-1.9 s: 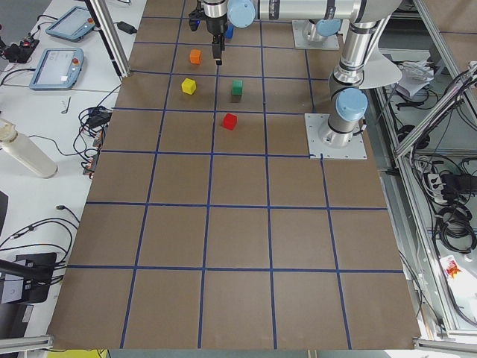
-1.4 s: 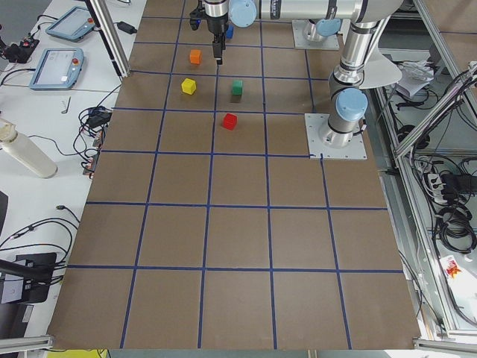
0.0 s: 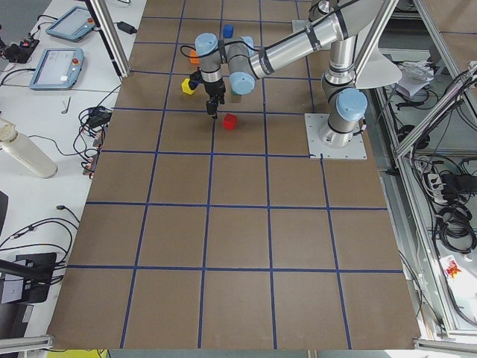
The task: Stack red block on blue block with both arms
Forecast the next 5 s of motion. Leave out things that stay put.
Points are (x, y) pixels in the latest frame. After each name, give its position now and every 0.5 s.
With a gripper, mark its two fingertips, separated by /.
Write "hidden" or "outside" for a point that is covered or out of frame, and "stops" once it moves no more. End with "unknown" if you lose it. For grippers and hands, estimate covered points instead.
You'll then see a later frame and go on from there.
red block: (230, 122) (229, 121) (228, 121) (227, 120) (217, 93) (213, 73) (222, 62) (227, 58) stops
robot's left gripper: (215, 115)/(221, 102) (222, 121)/(230, 108) (227, 125)/(235, 112) (225, 122)/(229, 115) (210, 89)/(212, 81) (214, 63)/(215, 55) (223, 58)/(224, 50) (227, 62)/(227, 55) (224, 64)/(225, 52) (216, 73)/(215, 60) (207, 81)/(208, 66)
robot's right gripper: outside outside outside outside outside outside outside outside outside (230, 4)/outside (236, 22)/(235, 12)

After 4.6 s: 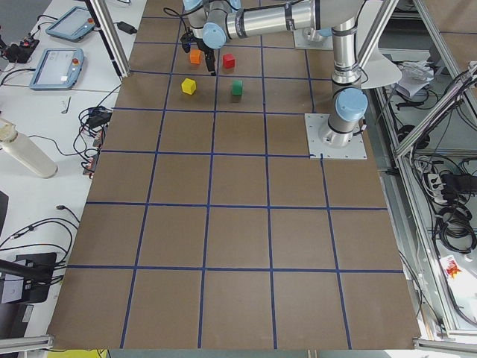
robot's right gripper: (232, 8)/outside (236, 28)/(235, 18) (234, 43)/(233, 33) (234, 56)/(232, 46) (231, 61)/(228, 51) (229, 61)/(227, 54) (227, 38)/(227, 32) (229, 21)/(231, 16) stops

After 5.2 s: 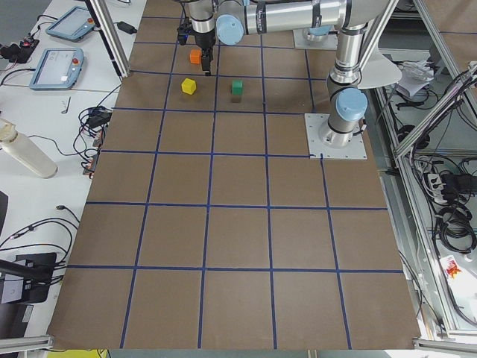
robot's left gripper: (209, 76)/(210, 61) (209, 76)/(210, 61) (209, 76)/(210, 61) (209, 76)/(210, 61) (209, 76)/(210, 61) (209, 76)/(210, 61) (208, 75)/(210, 61) (208, 74)/(210, 59) (209, 53)/(212, 39) (225, 50)/(228, 36) (227, 60)/(230, 45)
robot's right gripper: (226, 22)/(228, 16) (226, 22)/(228, 17) (226, 22)/(228, 17) (226, 22)/(228, 17) (226, 22)/(228, 17) (226, 23)/(228, 16) (224, 17)/(227, 9) outside outside stops

